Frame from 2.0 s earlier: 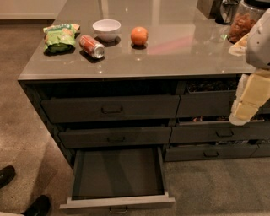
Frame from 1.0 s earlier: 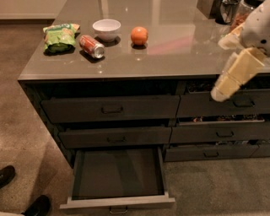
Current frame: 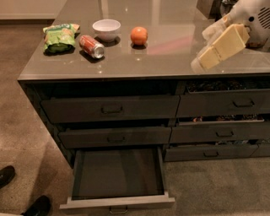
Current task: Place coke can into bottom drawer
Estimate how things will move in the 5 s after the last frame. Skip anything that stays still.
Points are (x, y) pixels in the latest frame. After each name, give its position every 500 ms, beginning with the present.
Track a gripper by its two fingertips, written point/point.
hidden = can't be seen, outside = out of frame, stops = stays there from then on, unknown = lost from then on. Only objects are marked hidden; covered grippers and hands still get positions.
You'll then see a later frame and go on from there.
robot gripper: (195, 67)/(205, 35) (192, 63)/(209, 36) (166, 40)/(187, 21) (139, 16)/(160, 5) (119, 6)/(138, 0) (103, 12)/(121, 2) (85, 24)/(104, 12) (81, 39)/(98, 26) (78, 44)/(95, 31) (73, 53)/(91, 39) (69, 59)/(89, 43)

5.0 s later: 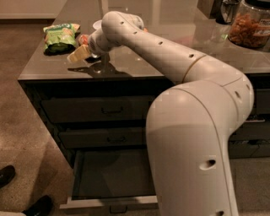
red coke can: (90, 46) (90, 44) (90, 42) (92, 41) (100, 41) (107, 42) (110, 46) (109, 50) (107, 55) (102, 69) (93, 95)
robot gripper: (69, 59)/(89, 43) (75, 57)/(93, 43) (80, 55)/(96, 42) (87, 54)/(102, 42) (98, 57)/(112, 44) (108, 60)/(121, 45) (114, 65)/(125, 46) (114, 68)/(124, 49) (113, 74)/(122, 54) (107, 89)/(117, 67) (99, 113)/(107, 92)

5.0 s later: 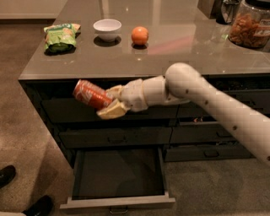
red coke can: (93, 95) (82, 120) (72, 142) (73, 145) (75, 152) (79, 165) (81, 172) (82, 172) (87, 172) (90, 172) (93, 171)
robot gripper: (99, 113)/(107, 92) (88, 136)/(95, 115) (78, 157)/(85, 136) (79, 159)/(85, 138) (79, 165)/(86, 146) (83, 176)/(88, 159) (84, 182)/(90, 166) (85, 182)/(92, 166) (90, 182)/(95, 167) (93, 182)/(99, 168) (95, 181)/(101, 168)

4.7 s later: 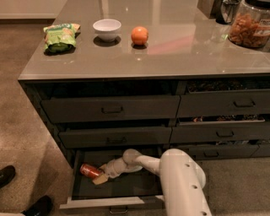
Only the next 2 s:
red coke can: (92, 172) (93, 171) (95, 171) (96, 172) (97, 172)

